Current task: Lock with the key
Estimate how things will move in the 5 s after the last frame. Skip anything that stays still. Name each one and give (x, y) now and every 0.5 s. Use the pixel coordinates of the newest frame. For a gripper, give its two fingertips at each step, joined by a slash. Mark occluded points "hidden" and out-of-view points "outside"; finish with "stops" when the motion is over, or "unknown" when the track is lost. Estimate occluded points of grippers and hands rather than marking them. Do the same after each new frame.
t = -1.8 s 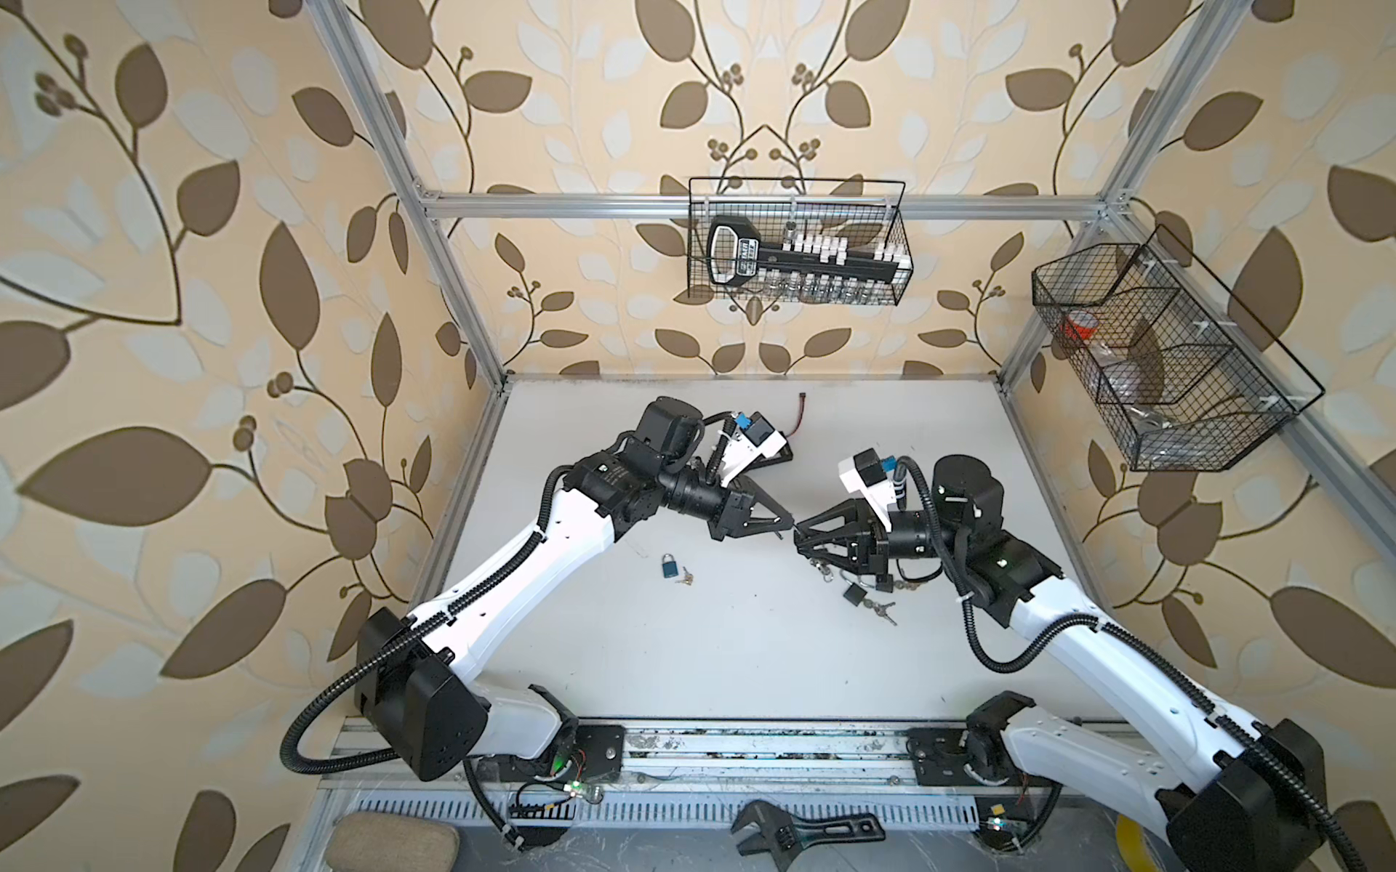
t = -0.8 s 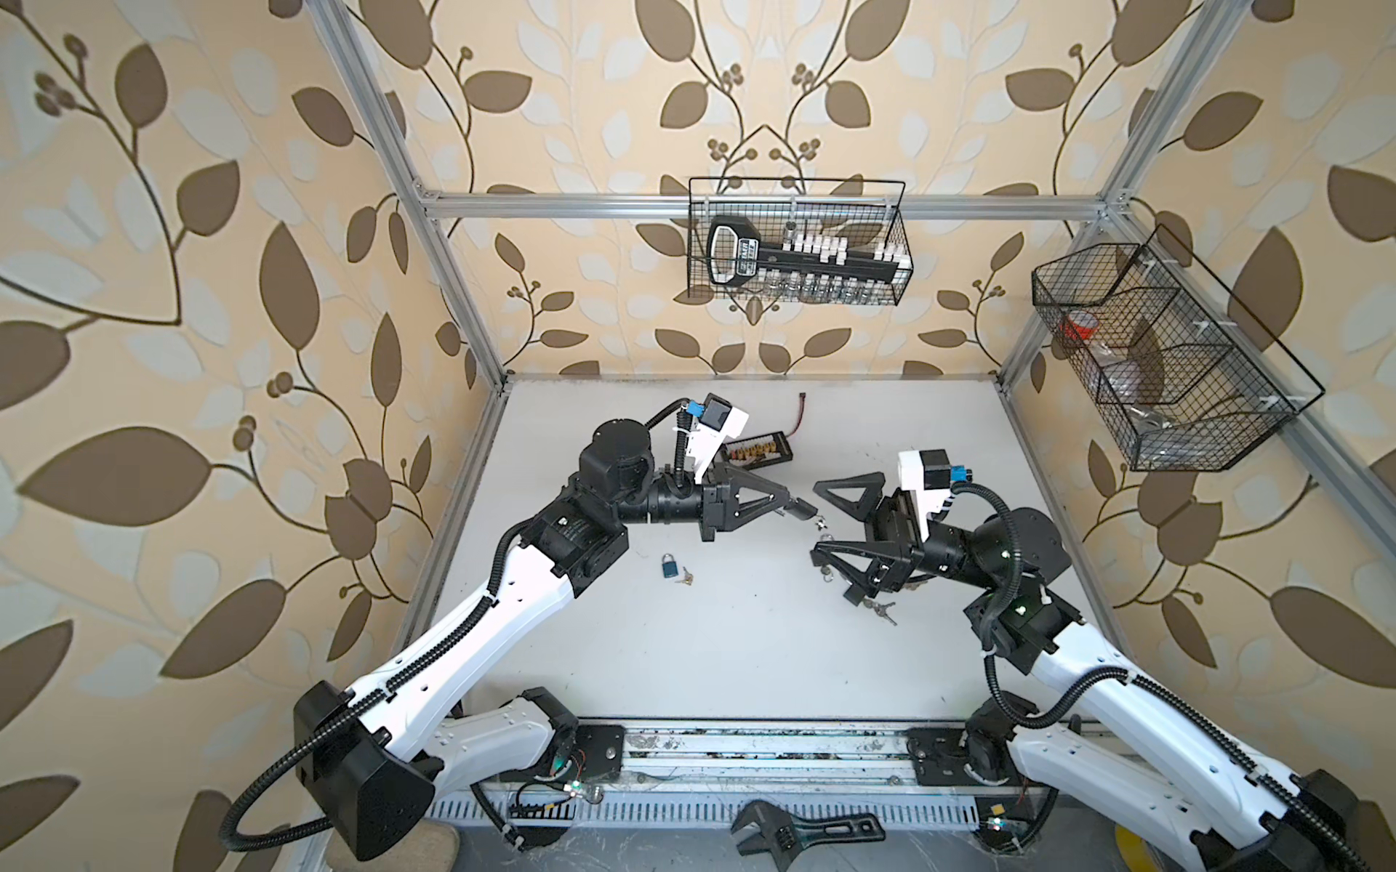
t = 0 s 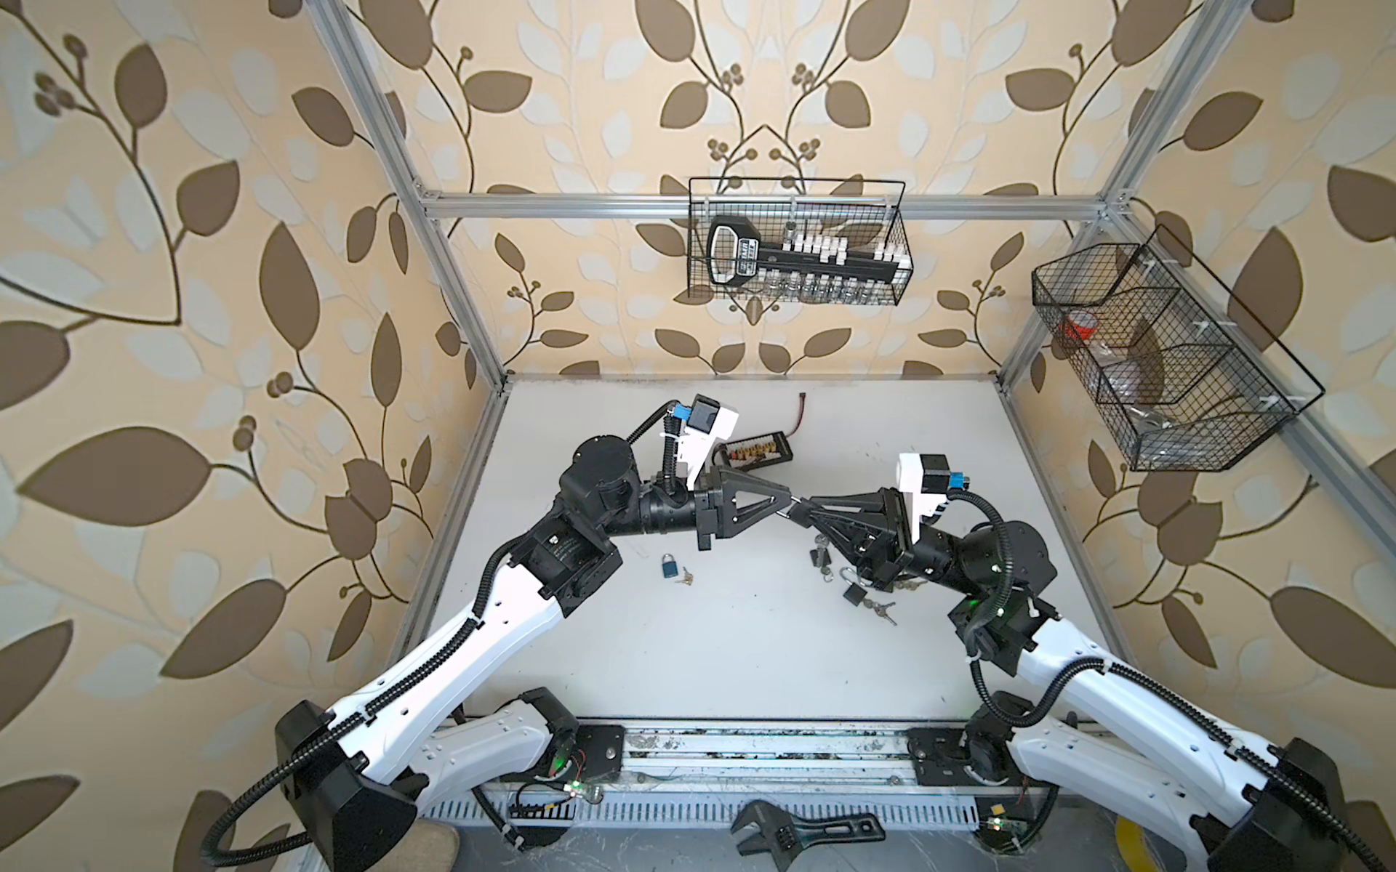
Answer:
black padlock: (800, 512) (798, 512) (794, 512) (785, 510) (774, 488) (773, 503) (766, 511) (767, 519) (766, 523) (759, 532) (755, 530)
silver keys on ring: (820, 541) hidden hidden hidden (805, 517) (803, 531) (794, 538) (791, 538) (790, 541) (783, 560) (779, 545)
robot's left gripper: (788, 494)/(789, 496) (788, 493)/(789, 495) (783, 493)/(784, 495) (777, 497)/(778, 499) (778, 478)/(778, 480) (759, 498)/(759, 499) (761, 496)/(761, 498) (758, 505)/(759, 507) (756, 508)/(756, 509) stops
robot's right gripper: (809, 512)/(810, 503) (803, 516)/(803, 508) (795, 516)/(794, 511) (789, 519)/(786, 514) (777, 491)/(775, 486) (809, 523)/(805, 490) (808, 539)/(805, 515) (798, 531)/(794, 520) (794, 526)/(793, 523) (803, 533)/(802, 532) (810, 559)/(805, 533)

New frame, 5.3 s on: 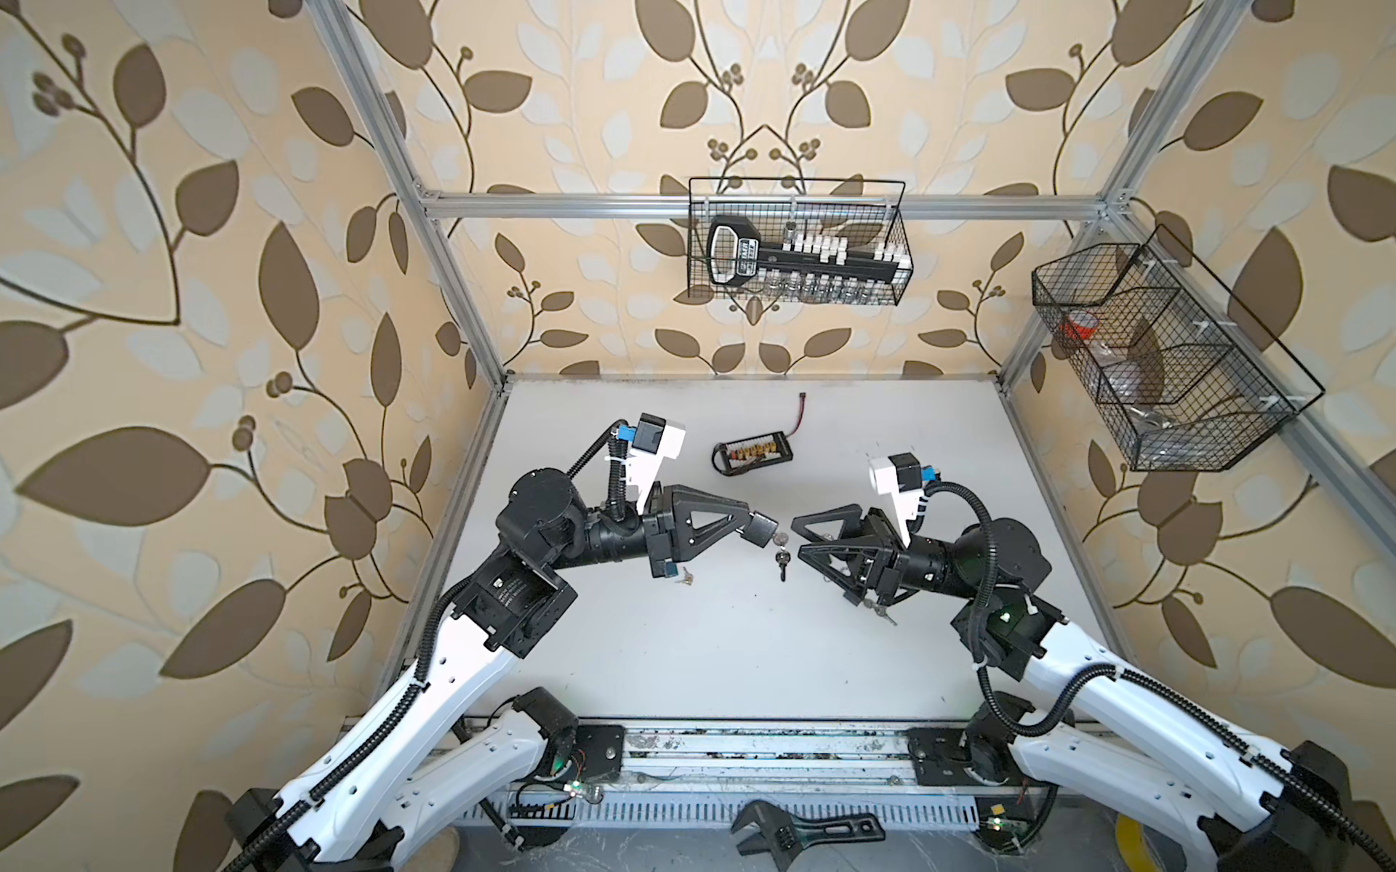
black padlock: (757, 528) (759, 530) (761, 532) (759, 536) (746, 523) (733, 536) (721, 548) (713, 561) stops
silver keys on ring: (783, 556) (783, 543) (781, 550) (795, 562) (811, 558) (811, 562) (810, 566) (817, 562) (838, 544) stops
robot's left gripper: (748, 511)/(748, 513) (750, 514)/(750, 515) (751, 516)/(751, 517) (751, 519)/(751, 521) (739, 507)/(741, 509) (722, 527)/(724, 528) (718, 534)/(720, 535) (722, 561)/(724, 562) (718, 570)/(720, 571) (720, 568)/(721, 569) (716, 557)/(717, 558)
robot's right gripper: (801, 549)/(794, 525) (789, 546)/(784, 532) (786, 540)/(785, 539) (805, 553)/(804, 552) (820, 554)/(820, 554) (818, 576)/(819, 575) (811, 574)/(812, 574) (813, 558)/(814, 557) (841, 531)/(841, 530) stops

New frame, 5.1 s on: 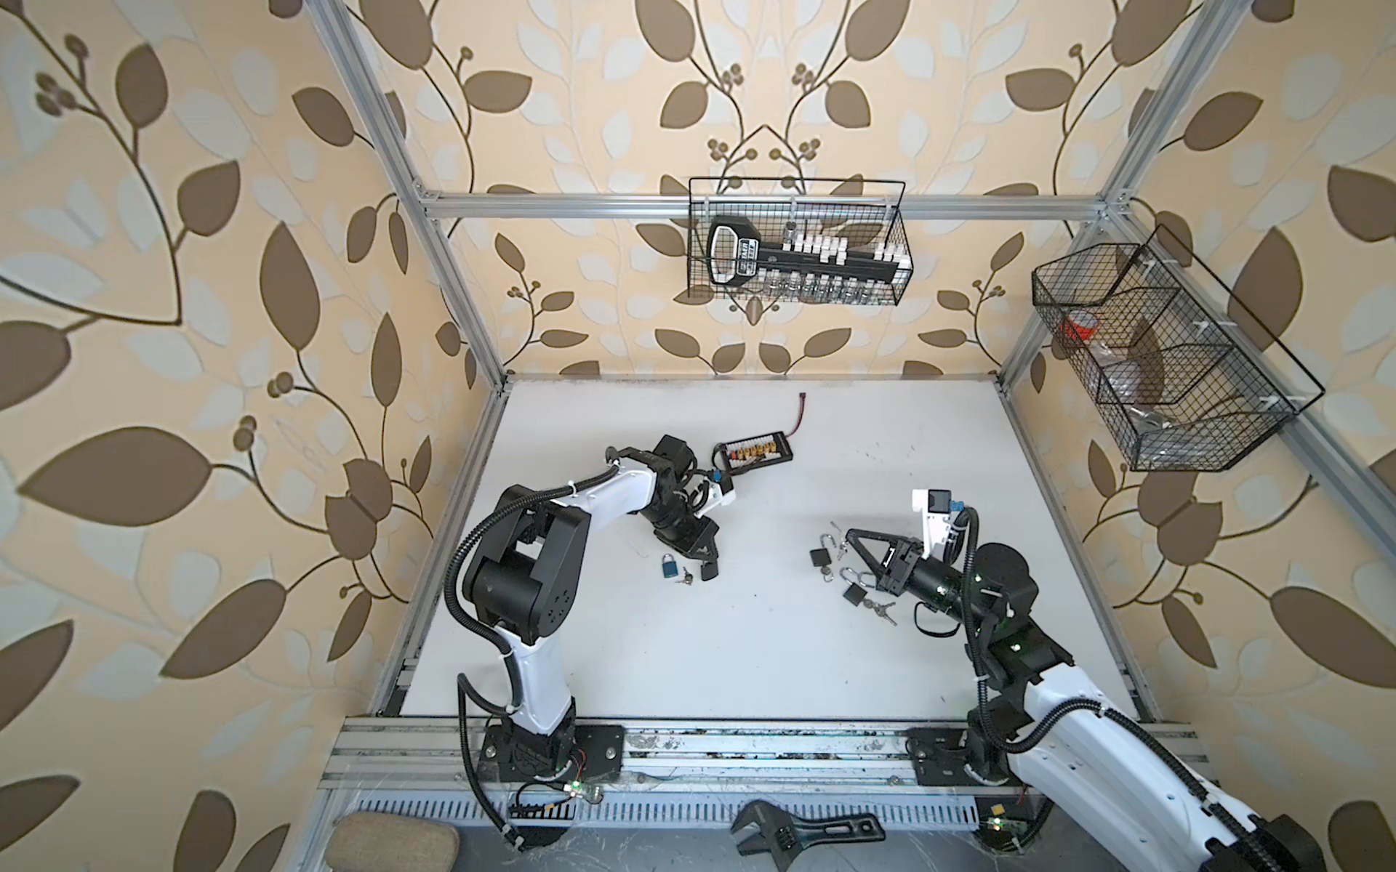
silver keys on ring: (840, 538) (837, 539) (827, 549) (783, 578) (745, 587) (730, 589) (729, 589) (729, 589) hidden hidden hidden
robot's left gripper: (715, 558)/(716, 559) (712, 553)/(716, 555) (715, 540)/(720, 543) (708, 480)/(728, 487) (644, 508)/(694, 509) (630, 517)/(683, 514) (629, 525)/(681, 521) (658, 549)/(711, 556) (720, 573)/(771, 588) (723, 565)/(774, 576) (719, 566)/(769, 577)
robot's right gripper: (849, 534)/(849, 533) (846, 535)/(846, 535) (843, 540)/(844, 540) (788, 568)/(789, 567) (738, 577)/(739, 576) (730, 566)/(732, 566) (727, 564)/(736, 564) (754, 554)/(797, 551) (827, 549)/(863, 550) (812, 565)/(839, 559) (811, 562)/(831, 556)

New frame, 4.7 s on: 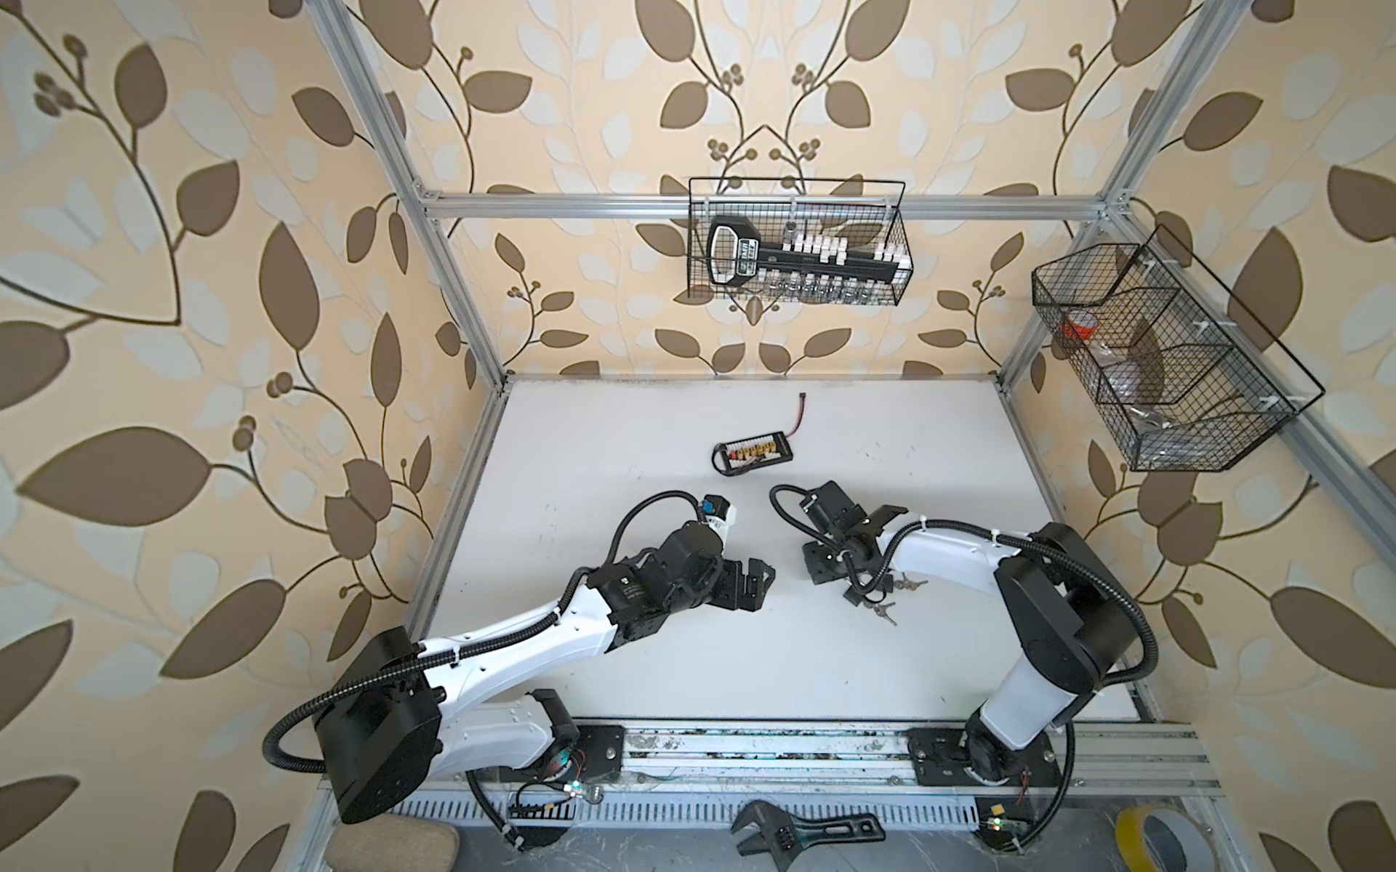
black padlock: (820, 556) (809, 547) (798, 537) (792, 537) (794, 548) (796, 560) (796, 562) (796, 560) (802, 537) (808, 511) (811, 500)
silver keys on ring: hidden hidden hidden hidden hidden (803, 586) (803, 586) (803, 584) (816, 558) (828, 531) (831, 519)
robot's left gripper: (721, 564)/(772, 574) (717, 565)/(767, 576) (701, 540)/(752, 553) (703, 491)/(741, 504) (773, 530)/(786, 554) (787, 549)/(790, 560) (785, 547)/(788, 559) (785, 551)/(785, 553) (793, 524)/(793, 525) (795, 496)/(795, 497) (803, 487)/(804, 489)
robot's right gripper: (811, 566)/(835, 560) (813, 559)/(826, 555) (803, 532)/(816, 527) (776, 569)/(779, 558) (779, 588)/(775, 575) (796, 572)/(794, 559) (798, 574)/(795, 560) (799, 577)/(796, 564) (806, 549)/(808, 518) (817, 505)/(829, 467) (823, 517)/(826, 475)

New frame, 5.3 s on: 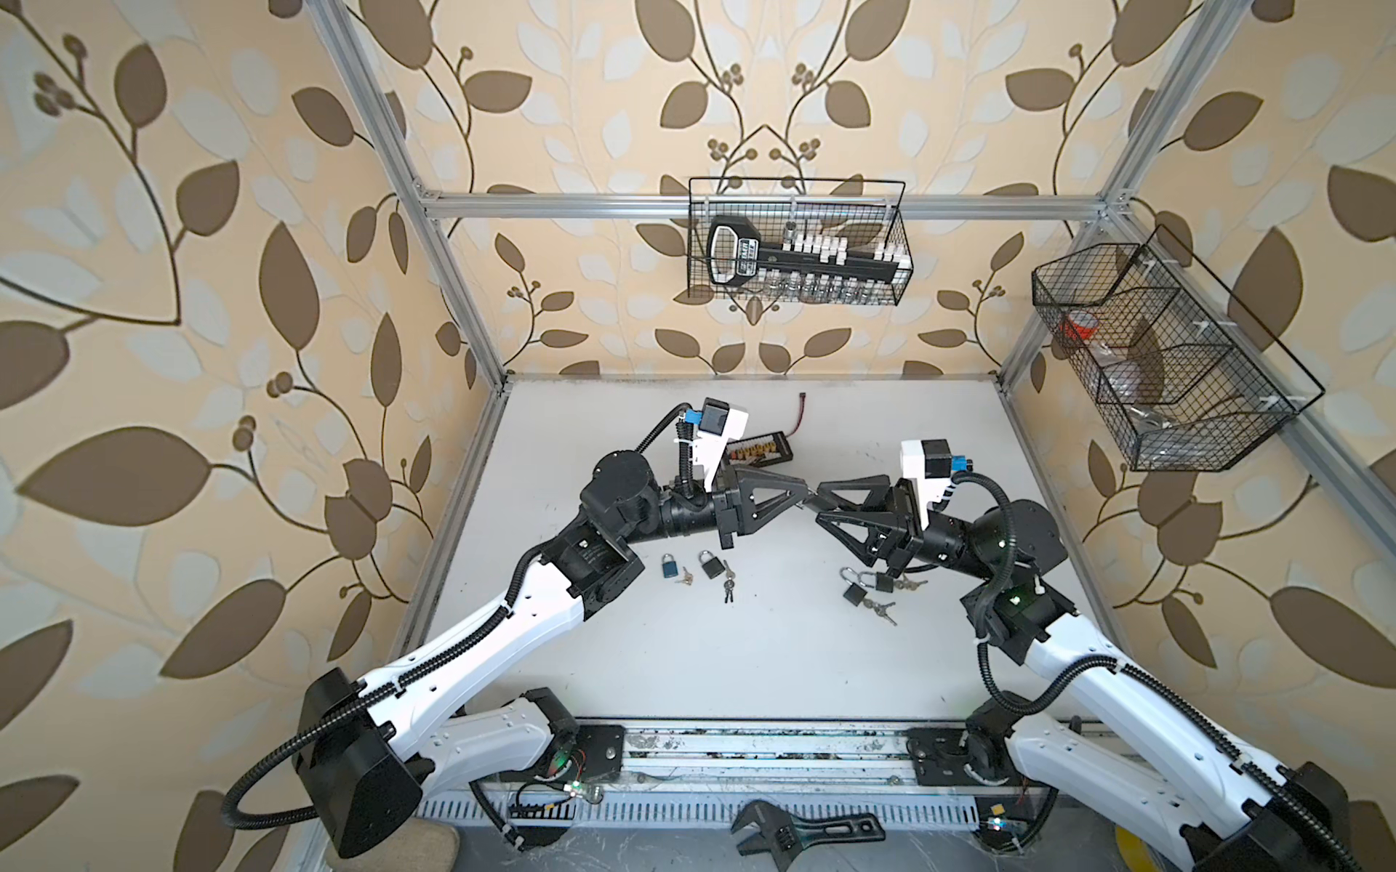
black padlock: (814, 501) (816, 507) (819, 512) (825, 509) (823, 506) (805, 519) (797, 524) (800, 525) (792, 519) (777, 508) (779, 510)
silver keys on ring: hidden hidden hidden (842, 535) (842, 526) (825, 535) (817, 543) (819, 545) (812, 539) (798, 530) (800, 532)
robot's left gripper: (805, 488)/(806, 489) (805, 487)/(806, 488) (809, 495)/(809, 497) (826, 496)/(826, 499) (826, 488)/(827, 491) (789, 499)/(790, 501) (794, 509)/(794, 511) (798, 510)/(798, 512) (788, 509)/(789, 510) (768, 492)/(769, 493) (772, 493)/(772, 494)
robot's right gripper: (819, 514)/(820, 489) (819, 509)/(819, 508) (824, 520)/(822, 516) (828, 510)/(826, 505) (830, 501)/(830, 495) (860, 509)/(865, 484) (824, 540)/(821, 517) (820, 551)/(817, 537) (817, 546)/(816, 539) (817, 543)/(817, 541) (816, 535)/(814, 511)

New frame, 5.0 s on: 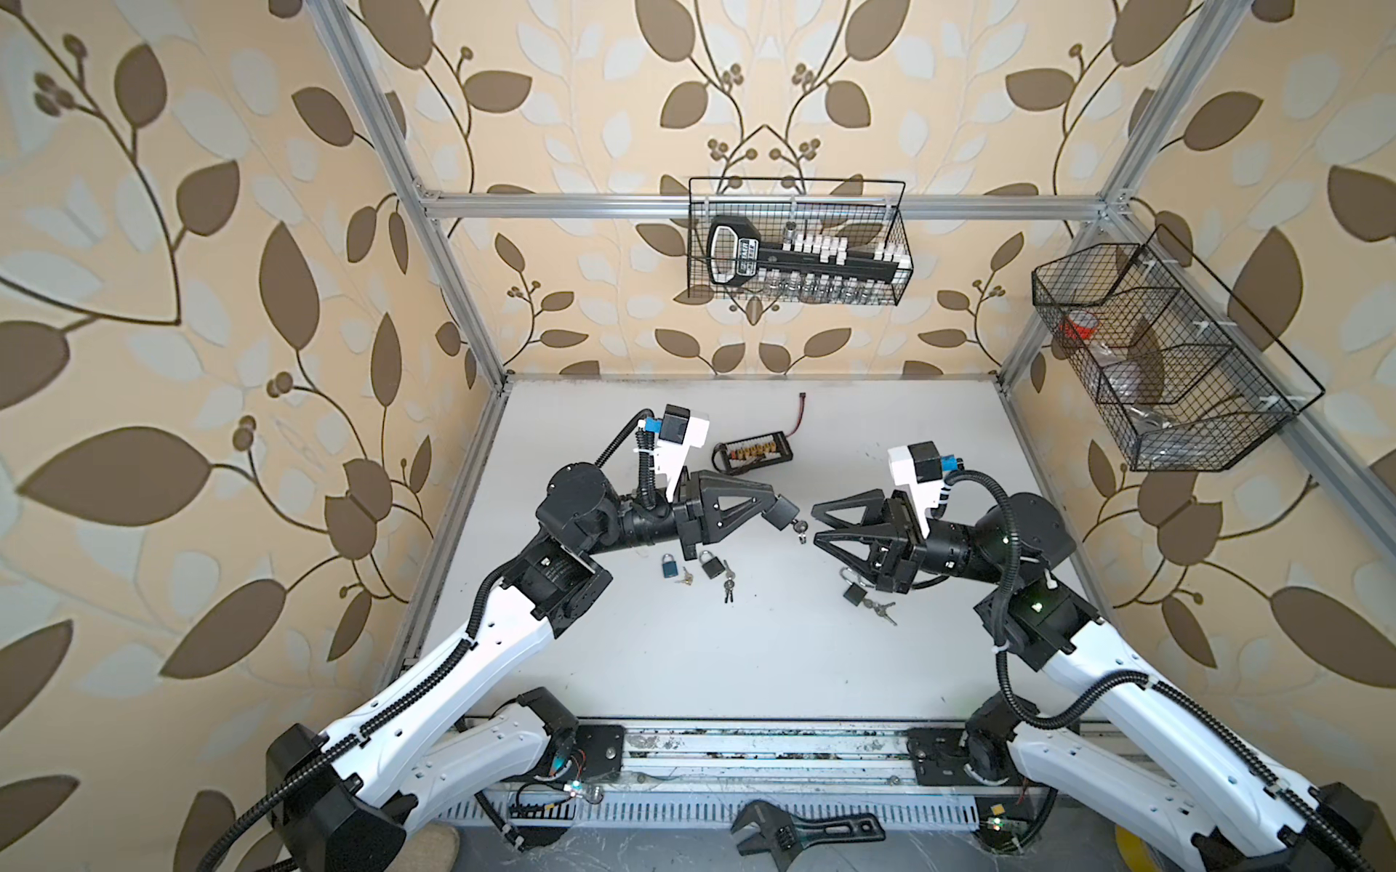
black padlock: (779, 510) (781, 510) (781, 512) (770, 500) (769, 506) (780, 540) (785, 577) (789, 586) (773, 580) (766, 573) (761, 567)
silver keys on ring: (800, 532) (800, 532) (803, 534) (812, 540) (829, 541) (846, 539) stops
robot's left gripper: (772, 493)/(772, 494) (773, 494)/(774, 495) (774, 494)/(774, 495) (761, 491)/(761, 493) (769, 474)/(770, 475) (784, 525)/(786, 526) (790, 567)/(792, 568) (796, 578)/(797, 579) (780, 573)/(781, 573) (768, 558)/(770, 558) (768, 557)/(769, 558)
robot's right gripper: (817, 536)/(814, 511) (807, 526)/(806, 517) (804, 527)/(803, 525) (819, 538)/(819, 537) (822, 530)/(823, 529) (857, 534)/(858, 533) (851, 541)/(852, 541) stops

